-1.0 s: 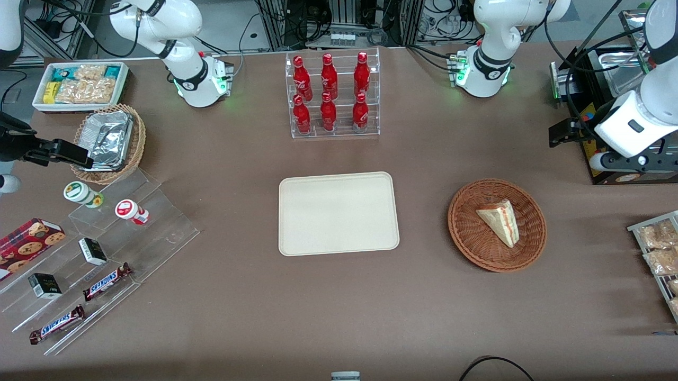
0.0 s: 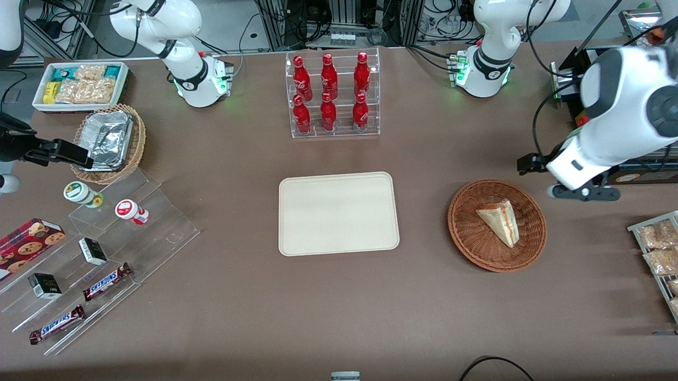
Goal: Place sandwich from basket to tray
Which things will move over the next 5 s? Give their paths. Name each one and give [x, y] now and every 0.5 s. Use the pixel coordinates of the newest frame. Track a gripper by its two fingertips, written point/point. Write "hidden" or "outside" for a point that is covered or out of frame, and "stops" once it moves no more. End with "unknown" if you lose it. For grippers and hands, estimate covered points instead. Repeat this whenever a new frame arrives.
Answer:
triangular sandwich: [500, 221] [500, 221] [500, 221] [500, 221] [500, 221] [500, 221] [475, 220] [414, 221] [360, 217] [339, 214] [338, 213]
gripper: [521, 173]/[557, 175] [501, 190]/[533, 191] [499, 204]/[528, 196] [492, 219]/[515, 204] [489, 219]/[509, 205] [499, 213]/[506, 208] [476, 211]/[480, 209] [408, 204]/[413, 204] [357, 201]/[362, 201] [336, 199]/[341, 199] [335, 200]/[340, 199]

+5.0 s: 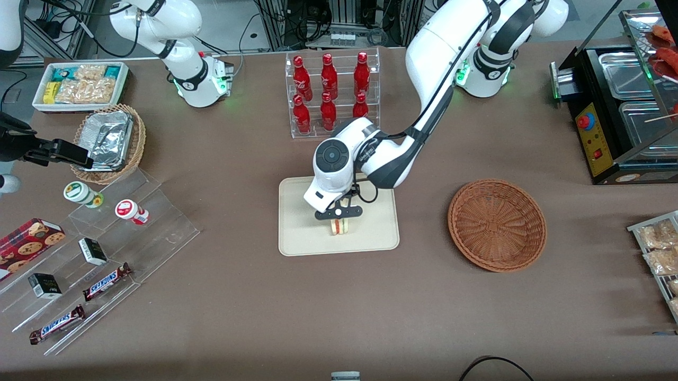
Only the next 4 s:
gripper: [335, 200]/[340, 199] [333, 200]/[344, 199] [322, 203]/[350, 199] [323, 201]/[353, 197] [346, 203]/[379, 197] [405, 202]/[441, 201] [474, 179]/[512, 184] [520, 152]/[561, 159] [536, 138]/[579, 144]

